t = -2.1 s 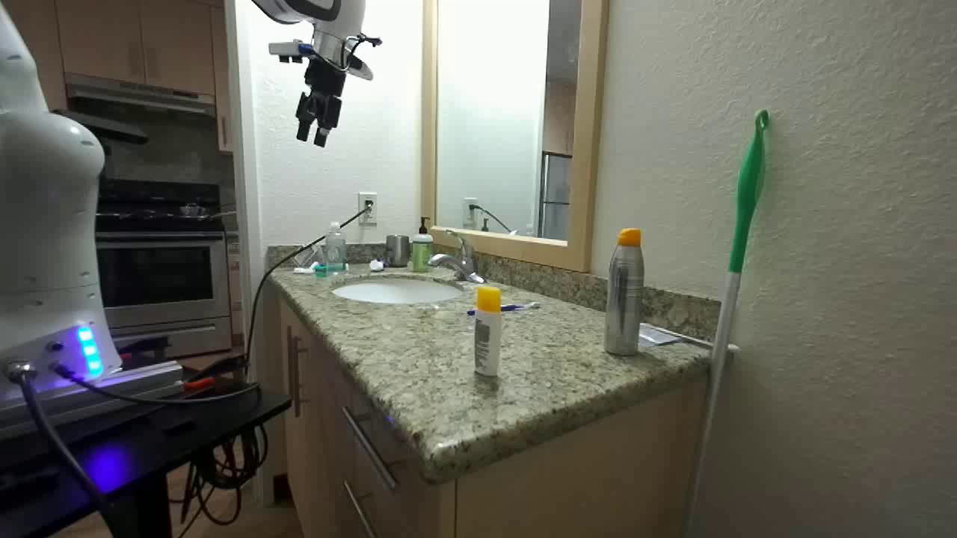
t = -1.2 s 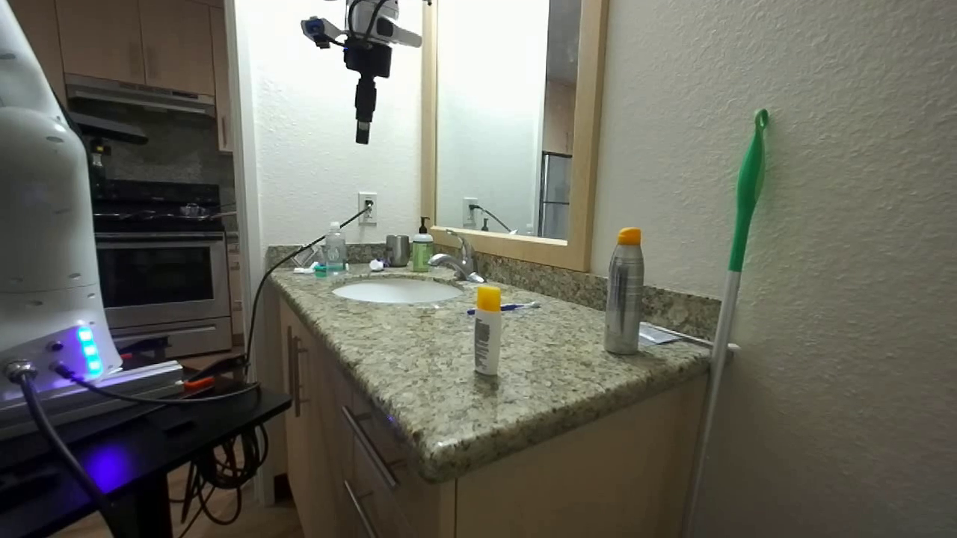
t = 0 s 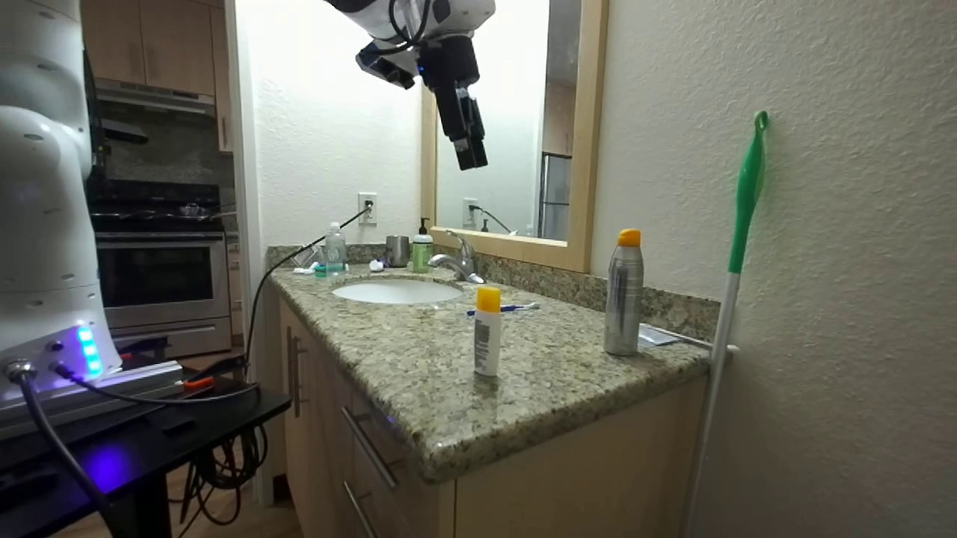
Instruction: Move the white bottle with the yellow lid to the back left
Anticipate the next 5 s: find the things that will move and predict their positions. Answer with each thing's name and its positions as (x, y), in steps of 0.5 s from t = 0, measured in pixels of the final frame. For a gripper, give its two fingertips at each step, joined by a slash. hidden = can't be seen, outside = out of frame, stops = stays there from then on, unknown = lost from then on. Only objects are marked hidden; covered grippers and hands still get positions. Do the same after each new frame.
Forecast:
white bottle with yellow lid: (487, 332) (487, 332) (487, 332) (487, 332) (487, 332) (487, 332) (487, 332) (484, 332) (475, 305) (471, 264) (468, 220)
gripper: (470, 167)/(480, 166) (454, 193)/(480, 201) (453, 237)/(479, 240) (458, 257)/(485, 260) (461, 271)/(488, 274) (462, 296)/(491, 299) (457, 323)/(488, 325) (469, 329)/(488, 330) (480, 316)/(487, 316) (468, 201)/(472, 202) (417, 166)/(421, 168)

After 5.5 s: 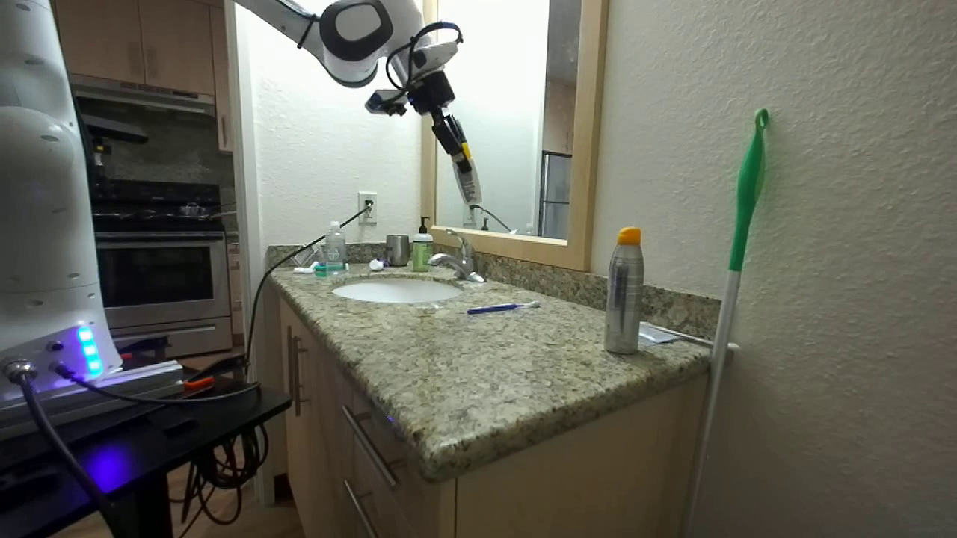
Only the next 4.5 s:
white bottle with yellow lid: (465, 173) (462, 206) (465, 221) (478, 224) (490, 241) (493, 259) (490, 268) (496, 266) stops
gripper: (468, 173)/(470, 171) (462, 208)/(464, 207) (462, 222)/(466, 221) (480, 226)/(485, 224) (485, 239)/(492, 237) (489, 256)/(496, 254) (490, 272)/(497, 271) stops

